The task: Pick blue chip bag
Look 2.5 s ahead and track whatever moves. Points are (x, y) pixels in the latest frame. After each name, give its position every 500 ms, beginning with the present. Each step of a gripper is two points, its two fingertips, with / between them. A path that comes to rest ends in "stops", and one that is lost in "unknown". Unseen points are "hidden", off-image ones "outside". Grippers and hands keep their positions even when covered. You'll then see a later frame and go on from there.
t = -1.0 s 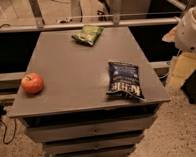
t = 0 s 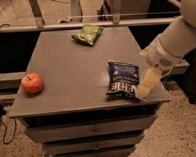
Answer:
blue chip bag: (125, 80) (124, 80) (124, 80) (121, 77) (118, 75) (116, 74)
robot gripper: (139, 97)/(140, 54) (126, 97)/(130, 61) (118, 92)/(123, 68) (115, 89)/(120, 66) (112, 85)/(116, 64) (111, 82)/(114, 63)

